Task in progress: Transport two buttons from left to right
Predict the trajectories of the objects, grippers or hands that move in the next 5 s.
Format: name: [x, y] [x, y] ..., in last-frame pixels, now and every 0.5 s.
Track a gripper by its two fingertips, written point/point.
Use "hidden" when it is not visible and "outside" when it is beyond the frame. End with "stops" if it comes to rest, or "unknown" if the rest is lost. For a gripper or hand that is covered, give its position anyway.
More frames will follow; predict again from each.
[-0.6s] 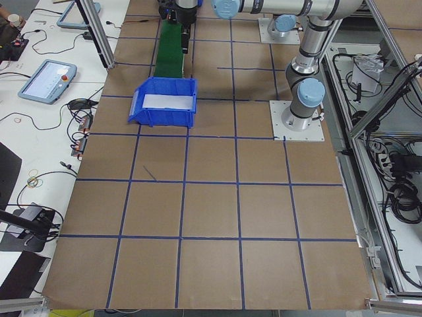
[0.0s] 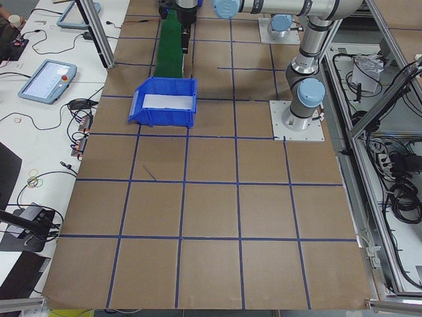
robot's right gripper: [169, 2]/outside outside outside outside outside outside outside outside outside outside outside

